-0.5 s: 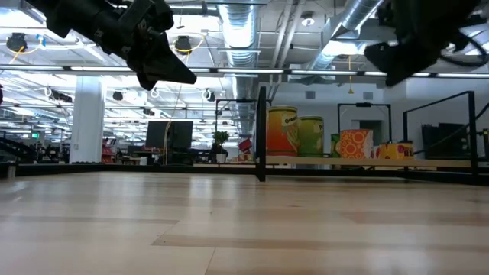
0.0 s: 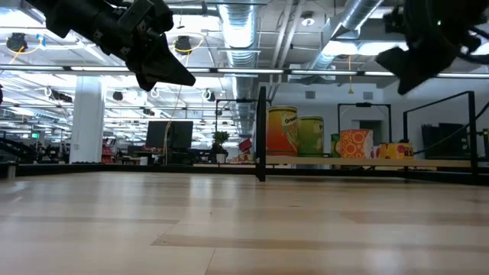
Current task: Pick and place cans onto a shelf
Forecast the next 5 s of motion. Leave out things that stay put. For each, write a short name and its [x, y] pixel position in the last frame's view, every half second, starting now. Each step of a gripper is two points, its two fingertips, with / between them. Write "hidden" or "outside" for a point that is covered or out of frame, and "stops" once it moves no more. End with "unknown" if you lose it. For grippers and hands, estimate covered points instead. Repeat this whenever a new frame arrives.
robot's left gripper: [194, 82]/[194, 82] [194, 82]/[194, 82] [194, 82]/[194, 82] [194, 82]/[194, 82] [194, 82]/[194, 82] [194, 82]/[194, 82] [192, 86]/[192, 86] [185, 92]/[185, 92] [171, 57]/[171, 57] [168, 38]/[168, 38] [163, 47]/[163, 47]
robot's right gripper: [399, 91]/[400, 90] [404, 131]/[405, 129] [400, 130]/[401, 130] [401, 149]/[401, 149] [395, 148]/[396, 147] [398, 149]/[399, 149] [401, 149]/[402, 149] [449, 138]/[450, 139] [455, 3]/[448, 7] [439, 32]/[433, 35] [425, 59]/[421, 61]

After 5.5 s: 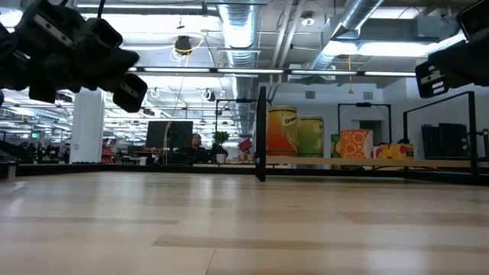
robot's left gripper: [138, 61]/[138, 61] [124, 54]/[124, 54] [114, 44]/[114, 44] [105, 42]/[105, 42] [99, 45]/[99, 45] stops
robot's right gripper: [435, 60]/[431, 62] [424, 63]/[421, 65] [409, 67]/[407, 68] [406, 66]/[404, 68] [402, 76]/[400, 78] stops

